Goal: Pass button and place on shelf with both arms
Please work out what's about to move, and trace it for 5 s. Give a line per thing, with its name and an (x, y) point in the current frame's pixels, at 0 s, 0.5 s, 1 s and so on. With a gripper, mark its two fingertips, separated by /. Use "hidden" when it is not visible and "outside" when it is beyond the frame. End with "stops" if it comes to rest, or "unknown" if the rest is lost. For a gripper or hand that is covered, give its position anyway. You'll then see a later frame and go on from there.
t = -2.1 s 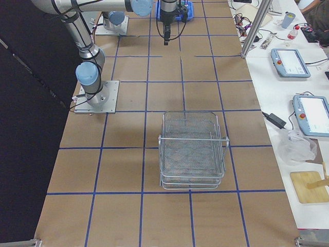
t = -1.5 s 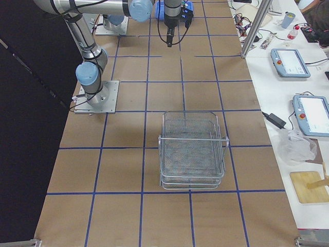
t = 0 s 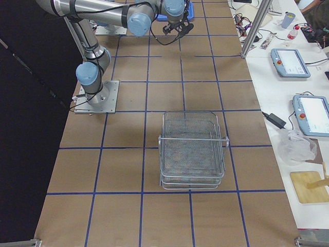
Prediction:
left gripper: (166, 33)/(165, 30) (167, 31)/(167, 27) (169, 29)/(168, 25) (169, 26)/(169, 23) (171, 22)/(171, 19) (172, 20)/(172, 16) stops

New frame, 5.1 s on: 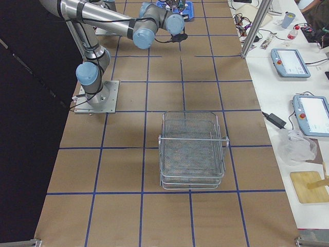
red and blue push button: hidden hidden hidden hidden (181, 62) (186, 87) (190, 112) (190, 117) (190, 121) stops
left gripper: (172, 18)/(172, 16) (172, 18)/(172, 16) (173, 24)/(173, 22) (177, 39)/(176, 37) (182, 63)/(181, 60) (186, 88)/(185, 85) (191, 114)/(190, 111) (192, 119)/(190, 115) (192, 123)/(191, 119) (191, 123)/(190, 119) (184, 108)/(184, 104)

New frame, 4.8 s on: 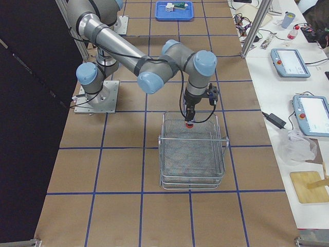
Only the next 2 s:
left gripper: (189, 121)/(189, 117) (175, 86)/(176, 82) (163, 53)/(163, 50) (162, 50)/(162, 47) (160, 47)/(160, 44)

